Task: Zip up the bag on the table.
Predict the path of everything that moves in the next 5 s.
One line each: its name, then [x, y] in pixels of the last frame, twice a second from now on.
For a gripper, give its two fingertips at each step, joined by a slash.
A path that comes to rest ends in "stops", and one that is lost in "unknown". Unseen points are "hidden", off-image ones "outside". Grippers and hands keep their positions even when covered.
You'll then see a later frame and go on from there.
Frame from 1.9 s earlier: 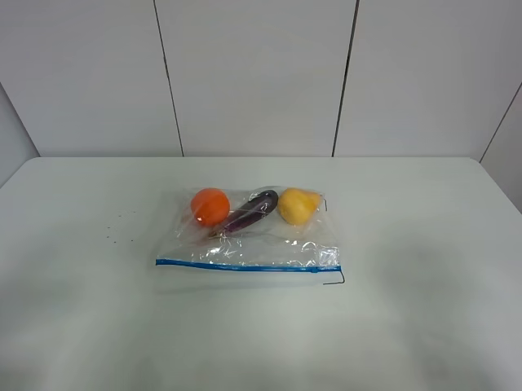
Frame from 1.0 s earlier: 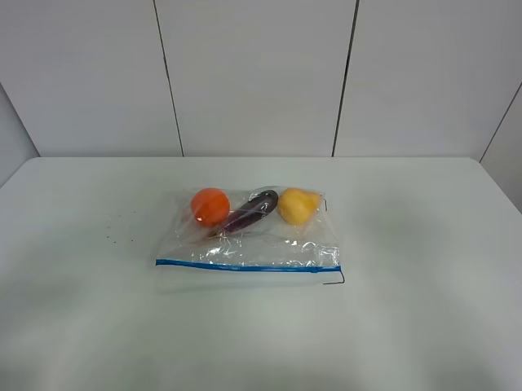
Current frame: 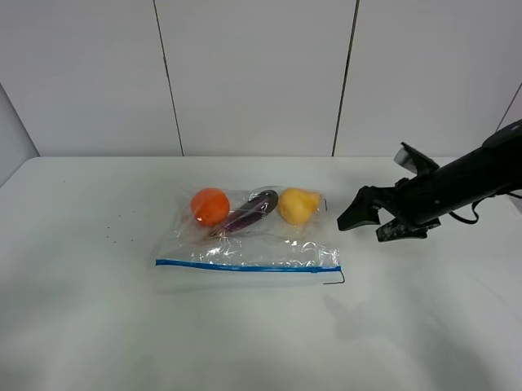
clear zip bag with blue zipper: [250, 231] [250, 231] [250, 231] [250, 231] [249, 230] [248, 229] [248, 229] [248, 231] [248, 231] [244, 223] [241, 210]
orange: [210, 207] [210, 207] [210, 207] [210, 207] [210, 206] [210, 204] [210, 204] [210, 205] [210, 205] [210, 200] [213, 193]
right gripper: [339, 228]/[378, 239] [322, 248]/[353, 259] [313, 242]/[338, 254] [313, 254]/[333, 262] [314, 262]/[328, 266] [318, 261]/[321, 263] [317, 259]/[319, 261] [317, 264]/[319, 266] [316, 265]/[318, 267] [306, 255]/[309, 259] [303, 227]/[305, 231]

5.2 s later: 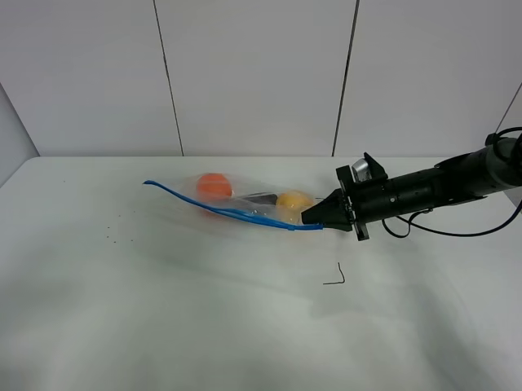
clear zip bag with blue zipper: [240, 205] [240, 201] [241, 194] [242, 191] stops
left gripper: outside outside outside outside outside outside outside [163, 78]/[166, 135] [251, 126]/[255, 176] [273, 161]/[277, 204] [288, 169]/[291, 208]
right gripper: [302, 218]/[303, 222] [301, 208]/[301, 213] [299, 197]/[300, 201] [299, 191]/[300, 195] stops

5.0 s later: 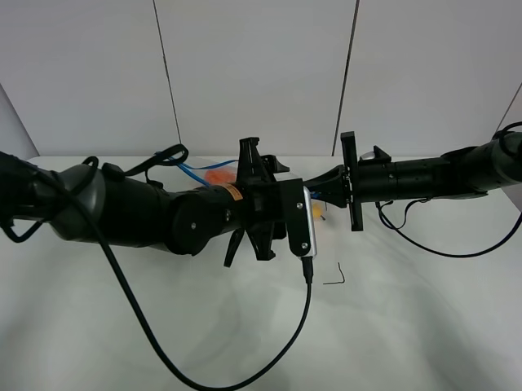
left gripper: [290, 169]/[292, 209] [289, 178]/[291, 204] [290, 182]/[292, 200] [290, 184]/[291, 198] [293, 187]/[294, 196] [296, 189]/[296, 195] [297, 188]/[296, 193] [298, 186]/[296, 192] [295, 186]/[294, 192] [292, 186]/[292, 191] [273, 183]/[273, 187]

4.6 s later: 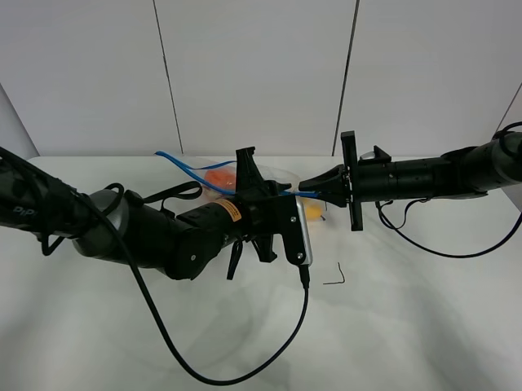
left gripper: [291, 187]/[291, 191] [265, 182]/[266, 186] [240, 177]/[240, 180] [214, 172]/[215, 175] [184, 165]/[185, 168] [161, 160]/[162, 162] [147, 153]/[157, 164] [115, 163]/[142, 171] [107, 186]/[140, 191] [122, 216]/[151, 220] [108, 206]/[146, 205]

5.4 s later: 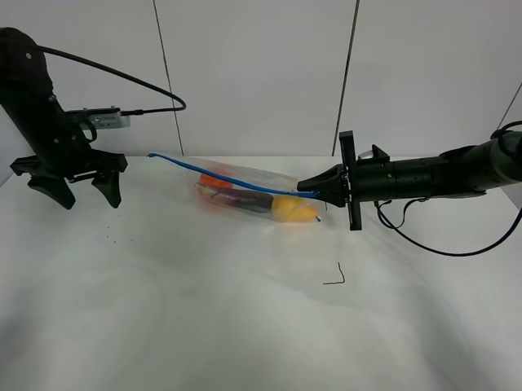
clear zip bag with blue zipper: [241, 190] [241, 191] [241, 191] [241, 191] [239, 197] [234, 207] [232, 222] [231, 239] stops
orange: [215, 186] [215, 186] [215, 186] [215, 186] [214, 188] [212, 189] [209, 194] [206, 199] stops
purple eggplant: [239, 199] [239, 199] [239, 199] [239, 199] [239, 202] [238, 206] [235, 212] [230, 217] stops
yellow pear: [293, 206] [293, 206] [293, 206] [293, 207] [293, 209] [293, 212] [290, 216] [286, 221] stops
left gripper: [69, 209]/[117, 208] [33, 217]/[84, 213] outside outside outside outside outside outside outside outside outside
right gripper: [297, 186]/[298, 190] [297, 187]/[298, 191] [297, 188]/[298, 192] [297, 188]/[298, 192] [296, 187]/[302, 204] [293, 185]/[310, 225] [333, 190]/[364, 216] [382, 198]/[430, 201] [411, 216]/[467, 214] [475, 320]/[520, 323] outside

